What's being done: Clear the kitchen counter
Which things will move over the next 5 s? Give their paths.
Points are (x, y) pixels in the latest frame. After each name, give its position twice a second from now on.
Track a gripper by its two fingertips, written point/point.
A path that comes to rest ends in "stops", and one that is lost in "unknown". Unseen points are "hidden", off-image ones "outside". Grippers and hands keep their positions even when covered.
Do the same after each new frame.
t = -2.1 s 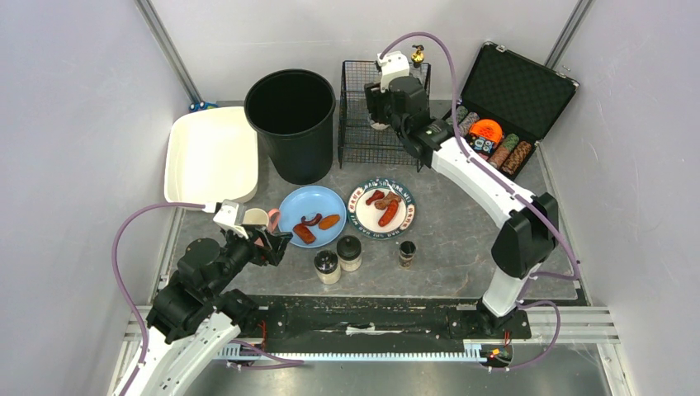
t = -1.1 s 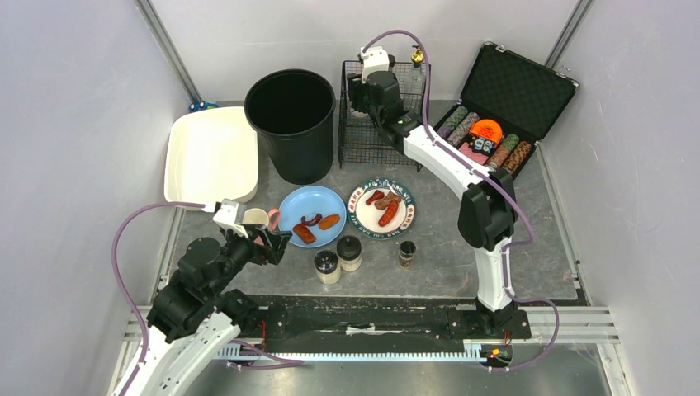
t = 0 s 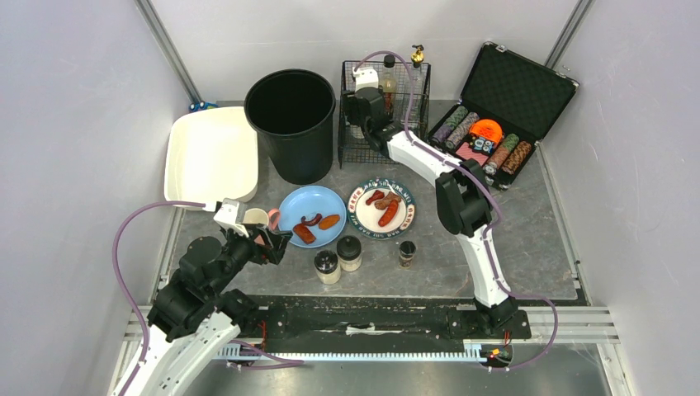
robot's right gripper: (352, 107)/(371, 104) (351, 108)/(369, 105) (349, 107)/(371, 105) (352, 101)/(380, 97) (361, 125)/(389, 117) (360, 177)/(385, 159) (354, 230)/(372, 203) (358, 254)/(371, 223) (357, 264)/(368, 233) (348, 263)/(359, 232) (339, 257)/(351, 228)

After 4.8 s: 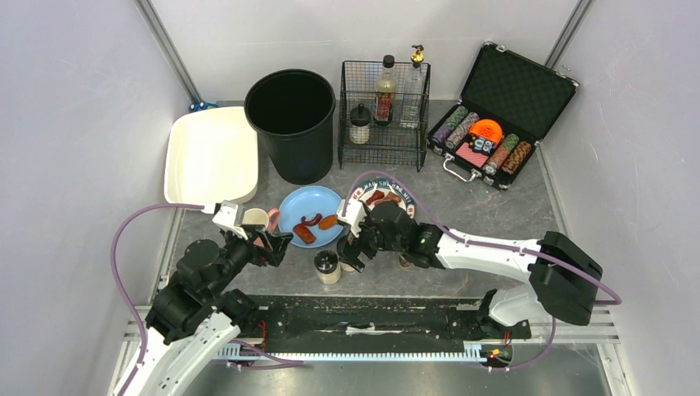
glass jar with black lid: (349, 253) (349, 253) (350, 250) (354, 239) (360, 207) (375, 157) (381, 124) (379, 109) (378, 104) (378, 106) (383, 115)
robot's right gripper: (340, 258)/(352, 228) (340, 257)/(350, 231) (342, 254)/(350, 235) (346, 242)/(356, 222) (350, 208)/(365, 190) (369, 150)/(390, 139) (381, 119)/(403, 111) (376, 96)/(398, 90) (376, 92)/(397, 87) (378, 94)/(398, 90) (381, 101)/(401, 100)

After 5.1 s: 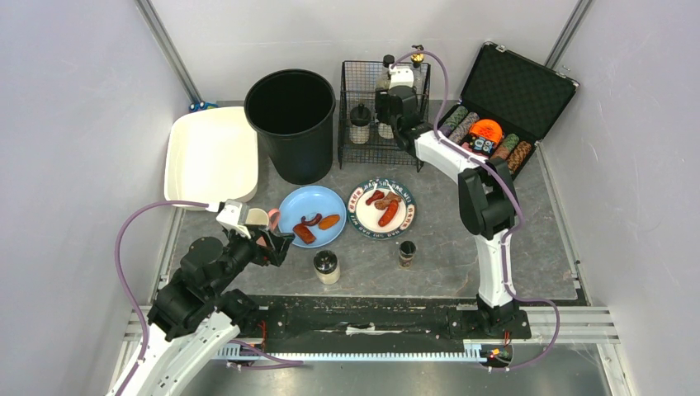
robot's right gripper: (383, 105)/(402, 104) (382, 106)/(400, 106) (380, 107)/(398, 106) (369, 100)/(395, 98) (366, 112)/(393, 106) (359, 173)/(385, 157) (345, 215)/(365, 190) (331, 253)/(342, 220) (327, 272)/(334, 237) (326, 274)/(332, 239) (322, 277)/(328, 244)

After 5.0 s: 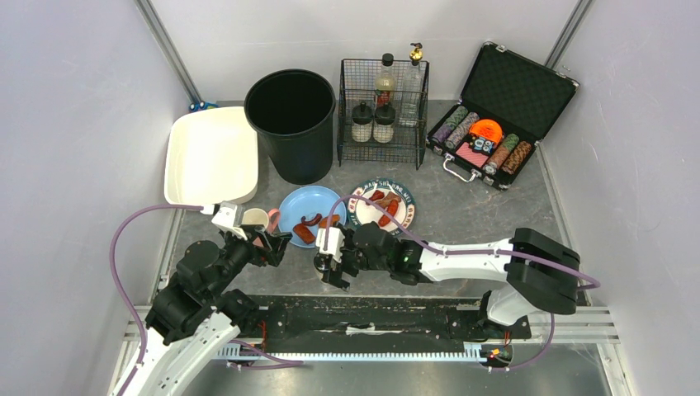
glass shaker with shiny black lid: (327, 267) (327, 267) (327, 267) (331, 249) (348, 225) (368, 177) (362, 145) (352, 130) (351, 126) (354, 130) (355, 135)
robot's right gripper: (323, 278)/(328, 244) (322, 278)/(328, 247) (321, 273)/(325, 252) (324, 258)/(331, 237) (342, 227)/(355, 208) (362, 172)/(381, 159) (356, 136)/(377, 128) (345, 121)/(365, 113) (347, 118)/(366, 111) (352, 122)/(370, 117) (353, 128)/(371, 124)

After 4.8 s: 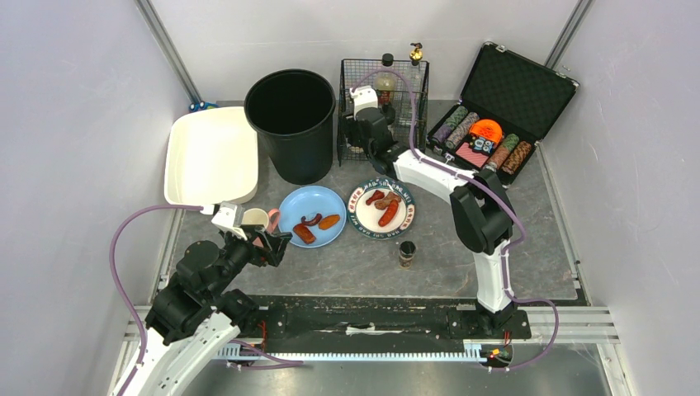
robot's right gripper: (352, 127)/(370, 122) (353, 132)/(371, 128) (349, 133)/(371, 129) (350, 125)/(378, 119) (360, 134)/(389, 126) (378, 177)/(404, 165) (387, 219)/(412, 203) (390, 240)/(414, 223) (393, 247)/(415, 230) (398, 248)/(410, 238) (400, 244)/(410, 236)

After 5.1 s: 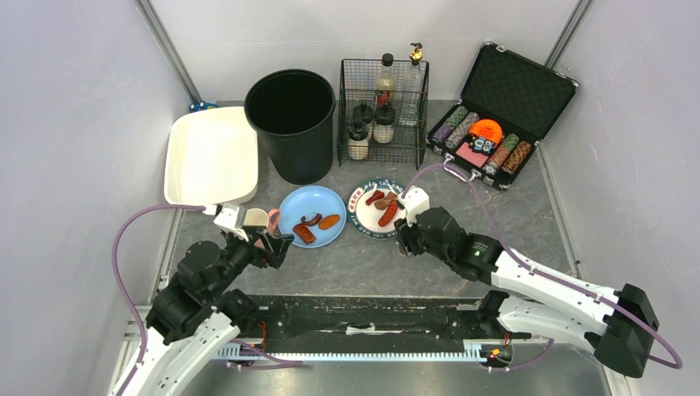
small brown spice jar: (405, 242) (397, 200) (390, 158) (386, 138) (385, 135) (384, 132) (386, 135) stops
robot's right gripper: (398, 235)/(410, 227) (392, 194)/(405, 187) (387, 140)/(401, 135) (383, 122)/(396, 118) (383, 122)/(396, 119) (384, 121)/(396, 118) (385, 129)/(397, 128) (375, 128)/(399, 124) (390, 119)/(419, 115) (403, 152)/(433, 147) (405, 190)/(433, 187)

